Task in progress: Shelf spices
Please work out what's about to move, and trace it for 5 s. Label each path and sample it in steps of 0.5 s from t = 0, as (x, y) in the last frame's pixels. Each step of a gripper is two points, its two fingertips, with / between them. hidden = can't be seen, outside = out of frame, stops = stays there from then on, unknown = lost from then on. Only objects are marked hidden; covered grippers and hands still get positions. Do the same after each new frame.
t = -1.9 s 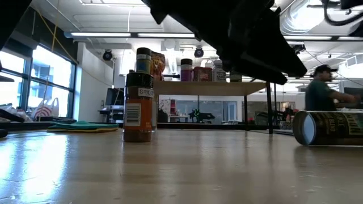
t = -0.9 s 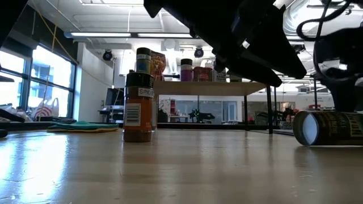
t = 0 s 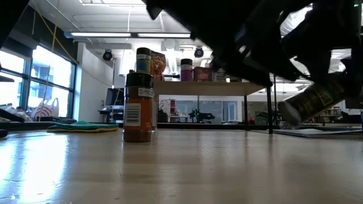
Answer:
dark seasoning can with yellow lid: (315, 99) (302, 105) (303, 127) (306, 127) (306, 127) (307, 127) (313, 128) (323, 128) (302, 90) (250, 7) hidden
robot's left gripper: (273, 86)/(296, 81) (283, 108)/(293, 109) (286, 117)/(291, 118) (277, 123)/(281, 125) (290, 92)/(298, 92) (274, 105)/(280, 107) (287, 135)/(292, 142) (294, 134)/(301, 136) (279, 89)/(290, 93) (207, 9)/(219, 5) outside
robot's right gripper: (352, 99)/(326, 94) (332, 100)/(306, 95) (334, 99)/(301, 88) outside/(350, 75) outside outside outside outside/(360, 57) outside/(362, 31) outside/(331, 5) outside

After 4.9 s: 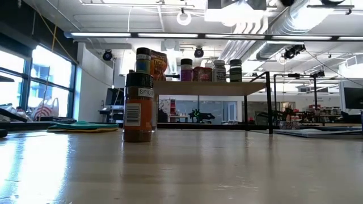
dark seasoning can with yellow lid: hidden hidden hidden (217, 0) (243, 46) (236, 101) (231, 102) (227, 103) stops
robot's left gripper: outside outside outside outside (169, 4)/outside (170, 8)/outside (172, 8)/outside (172, 8)/outside (172, 8)/outside (208, 17)/outside (230, 37)/(240, 15)
robot's right gripper: outside outside outside outside (259, 22)/(251, 40) (250, 76)/(238, 83) (248, 69)/(234, 78) (241, 63)/(228, 74) (247, 55)/(230, 72) outside/(293, 7) outside

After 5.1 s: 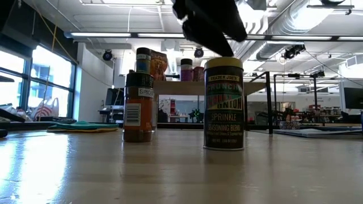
dark seasoning can with yellow lid: (224, 104) (223, 104) (223, 104) (216, 72) (201, 39) (187, 46) (184, 54) (181, 63) (178, 67) stops
robot's left gripper: (230, 55)/(241, 39) (223, 77)/(233, 65) (221, 80)/(228, 71) (215, 59)/(221, 47) (200, 12)/(205, 4) (185, 37)/(191, 35) (181, 54)/(187, 53) (180, 56)/(186, 55) (177, 57)/(184, 57) (177, 55)/(183, 57) (182, 44)/(188, 45)

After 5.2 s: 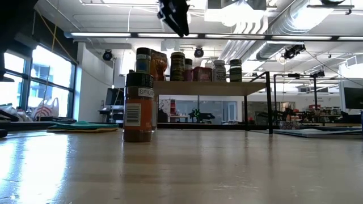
orange spice bottle with black cap: (138, 107) (138, 107) (138, 107) (138, 107) (138, 107) (138, 107) (138, 107) (143, 107) (152, 107) (189, 88) (220, 87)
robot's left gripper: (183, 38)/(188, 38) (181, 58)/(181, 58) (179, 71)/(179, 71) (180, 63)/(180, 64) (174, 8)/(174, 8) outside (96, 34)/(115, 26) (124, 82)/(153, 71) (147, 88)/(165, 83) (178, 72)/(191, 72) (241, 62)/(253, 55)
robot's right gripper: outside outside outside outside outside outside/(300, 1) outside/(231, 28) outside/(246, 29) outside/(247, 29) outside/(269, 9) outside

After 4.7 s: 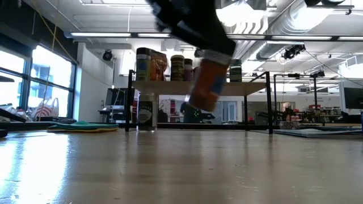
orange spice bottle with black cap: (212, 75) (226, 96) (235, 108) (236, 108) (236, 108) (227, 78) (204, 27) (200, 45) (200, 58) (198, 66) (198, 68)
robot's left gripper: (211, 51)/(222, 50) (242, 73)/(251, 65) (230, 90)/(242, 82) (204, 53)/(213, 36) (176, 44)/(187, 33) (168, 44)/(179, 33) (155, 37)/(165, 24) (152, 35)/(162, 21) stops
robot's right gripper: outside outside/(273, 10) (262, 55)/(251, 66) (237, 63)/(234, 76) (226, 84)/(224, 93) (220, 68)/(219, 77) outside/(196, 6) (196, 27)/(198, 32) (189, 49)/(192, 53) (189, 55)/(193, 59) (189, 55)/(193, 59)

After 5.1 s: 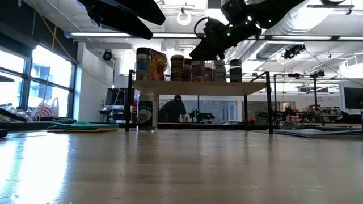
robot's left gripper: (152, 36)/(163, 21) (152, 35)/(163, 21) (168, 17)/outside outside (108, 25)/(110, 11) (92, 49)/(91, 34) (97, 58)/(96, 44) (97, 59)/(96, 45) (97, 59)/(96, 47) (97, 59)/(96, 47) (97, 52)/(88, 43)
robot's right gripper: (189, 55)/(194, 59) (187, 41)/(193, 47) (219, 9)/(220, 16) (277, 1)/(272, 14) (307, 4)/(296, 21) outside/(300, 13) (291, 18)/(279, 36) (296, 31)/(280, 50) (294, 38)/(281, 54) stops

